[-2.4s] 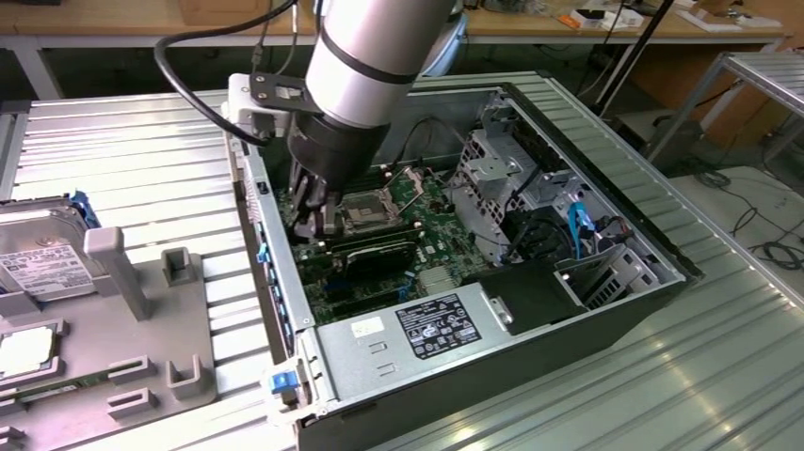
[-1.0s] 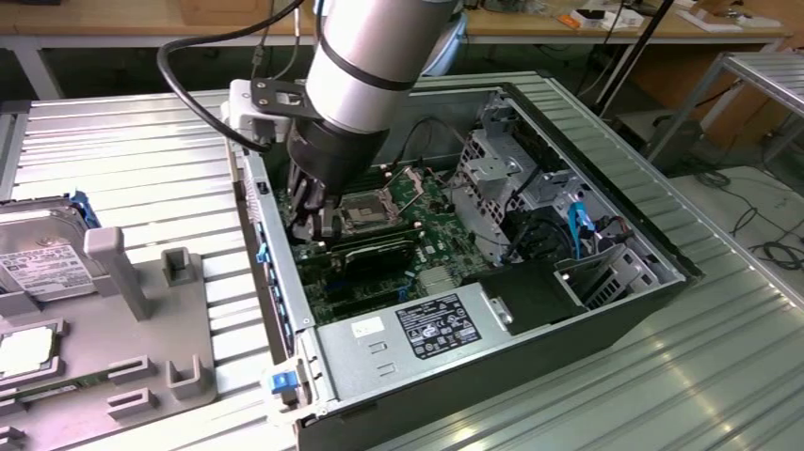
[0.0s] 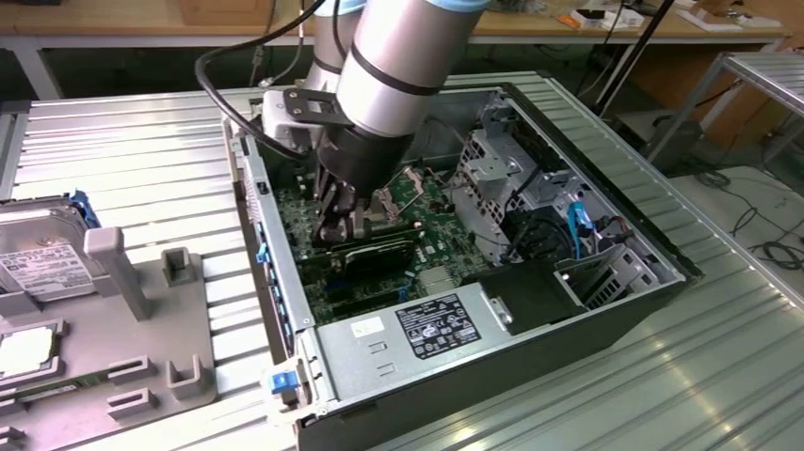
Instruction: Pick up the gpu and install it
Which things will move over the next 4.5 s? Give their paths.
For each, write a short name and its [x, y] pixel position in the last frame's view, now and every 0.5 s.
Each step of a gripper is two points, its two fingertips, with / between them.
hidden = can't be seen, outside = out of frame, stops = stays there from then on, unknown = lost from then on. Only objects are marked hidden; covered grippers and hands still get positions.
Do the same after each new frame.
gripper: [320, 242]/[320, 242] [335, 241]/[335, 242] [356, 241]/[356, 241] [364, 242]/[364, 243] [364, 247]/[364, 247] [364, 254]/[364, 254] [367, 233]/[367, 233] [369, 218]/[369, 219] stops

